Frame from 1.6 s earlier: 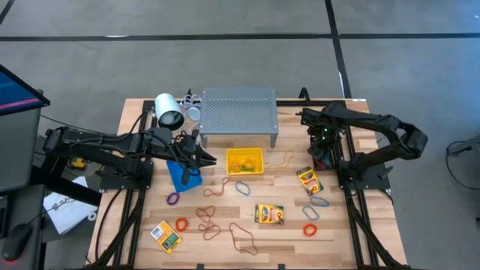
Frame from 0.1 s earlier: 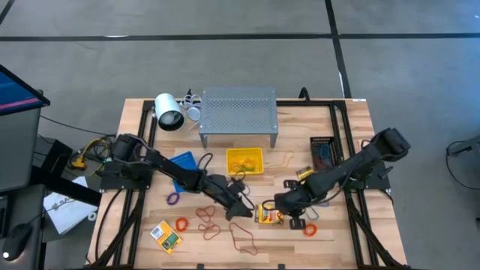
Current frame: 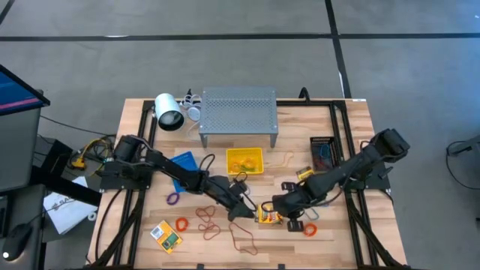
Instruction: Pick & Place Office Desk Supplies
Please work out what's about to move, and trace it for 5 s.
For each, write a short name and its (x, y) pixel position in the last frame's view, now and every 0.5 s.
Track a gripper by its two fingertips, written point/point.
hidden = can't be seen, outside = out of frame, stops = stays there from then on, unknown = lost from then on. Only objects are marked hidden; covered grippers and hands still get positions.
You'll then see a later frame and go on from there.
yellow crayon box: (269, 214) (269, 214) (269, 214) (270, 214) (267, 217) (265, 217) (265, 217) (264, 216) (263, 216) (263, 216) (259, 211)
robot's left gripper: (254, 217)/(254, 218) (256, 216)/(256, 217) (254, 219)/(255, 220) (255, 220)/(256, 221) (248, 217)/(249, 218) (240, 213)/(241, 214) (246, 216)/(247, 219) (249, 216)/(253, 220) (253, 216)/(254, 217) (255, 216)/(255, 216) (257, 214)/(257, 214)
robot's right gripper: (283, 214)/(283, 214) (281, 216)/(281, 216) (281, 216)/(281, 216) (283, 215)/(283, 215) (278, 218)/(278, 218) (276, 216)/(276, 216) stops

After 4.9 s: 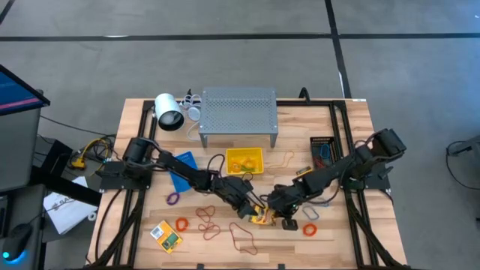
yellow crayon box: (263, 216) (248, 198) (233, 180) (213, 170) (190, 170) (178, 170) hidden hidden (184, 172) stops
robot's left gripper: (256, 215)/(257, 215) (256, 209)/(256, 209) (237, 181)/(237, 181) (204, 173)/(204, 173) (181, 167)/(181, 167) (172, 173)/(172, 173) (178, 173)/(178, 173) (179, 175)/(181, 177) (184, 170)/(189, 175) (184, 174)/(187, 177) (189, 176)/(190, 177)
robot's right gripper: (274, 215)/(274, 215) (278, 204)/(278, 204) (283, 189)/(283, 189) (284, 186)/(284, 186) (283, 183)/(283, 183) (282, 182)/(282, 182) (283, 184)/(283, 184) (282, 184)/(282, 184) (283, 184)/(283, 184) (283, 187)/(283, 187) (284, 189)/(284, 189)

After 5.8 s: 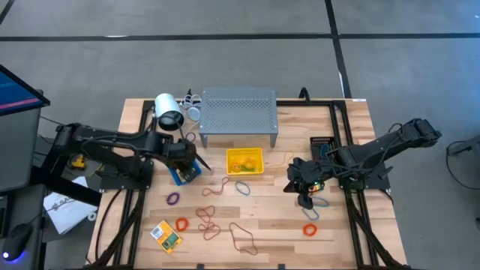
orange spiral hair tie: (181, 224) (181, 224) (181, 224) (181, 224) (181, 224) (181, 224) (181, 224) (181, 224) (181, 224) (196, 212) (213, 180)
robot's left gripper: (186, 166)/(191, 170) (186, 191)/(190, 195) (189, 181)/(190, 186) (184, 213)/(184, 219) (181, 224)/(181, 228) (184, 223)/(185, 228) (182, 217)/(183, 223) (181, 219)/(180, 225) (183, 219)/(183, 220) (198, 209)/(198, 209) (216, 171)/(216, 171)
robot's right gripper: (284, 191)/(284, 191) (278, 192)/(278, 192) (274, 198)/(274, 198) (273, 196)/(273, 196) (274, 198)/(274, 198) (276, 204)/(276, 204) stops

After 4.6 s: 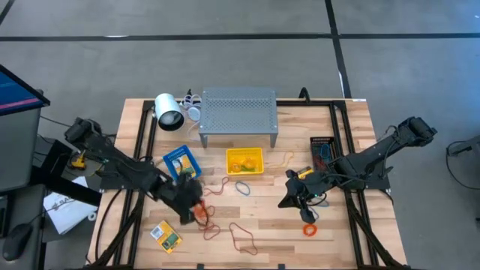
orange spiral hair tie: (199, 209) (216, 173) (232, 164) (237, 162) (236, 165) hidden hidden hidden (251, 167) stops
robot's left gripper: (203, 200)/(203, 200) (219, 168)/(219, 168) (233, 160)/(234, 160) (239, 157)/(239, 157) (238, 161)/(238, 161) (242, 165)/(242, 165) (242, 165)/(242, 165) (242, 163)/(242, 166) (241, 159)/(241, 162) (243, 182)/(242, 185) (244, 195)/(243, 198)

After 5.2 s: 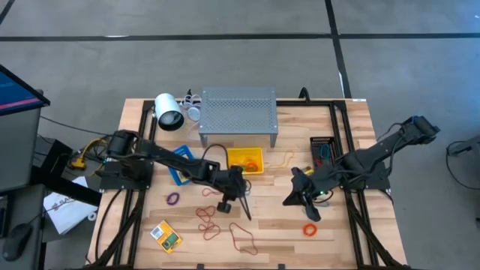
blue rubber band: (242, 188) (242, 188) (243, 188) (243, 188) (245, 190) (251, 192) (253, 188) stops
robot's left gripper: (242, 194)/(241, 197) (240, 189)/(239, 194) (241, 189)/(239, 195) (241, 192)/(240, 196) (240, 198)/(240, 198) (254, 192)/(254, 192) (253, 191)/(253, 191) (253, 192)/(253, 192) (253, 192)/(253, 192) (254, 189)/(254, 189) (255, 188)/(255, 188)
robot's right gripper: (283, 204)/(283, 204) (282, 205)/(282, 205) (282, 205)/(282, 205) (281, 205)/(281, 205) (282, 205)/(281, 205) (273, 197)/(273, 197) (265, 186)/(264, 186) (260, 190)/(257, 183) (258, 189)/(255, 179) (258, 188)/(255, 182) (254, 189)/(253, 185)

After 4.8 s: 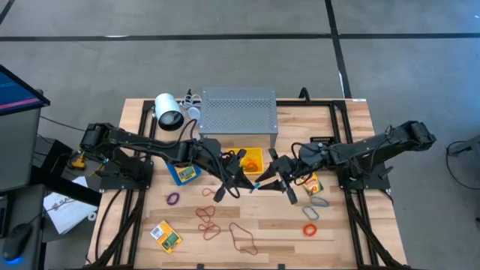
blue rubber band: (255, 187) (254, 191) (260, 187) (270, 182) (296, 170) (322, 158) hidden hidden hidden hidden hidden
robot's left gripper: (254, 189)/(254, 189) (254, 190)/(254, 190) (254, 190)/(254, 190) (246, 174)/(245, 177) (229, 173)/(227, 178) (226, 171)/(224, 175) (222, 174)/(220, 179) (224, 165)/(223, 167) (220, 162)/(220, 163) stops
robot's right gripper: (258, 188)/(255, 182) (252, 191)/(252, 190) (253, 192)/(253, 191) (266, 178)/(266, 178) (296, 158)/(296, 158) (319, 148)/(319, 148) (322, 150)/(322, 150) (322, 152)/(322, 152) (325, 155)/(325, 155) (321, 163)/(323, 161) (320, 159)/(326, 155)

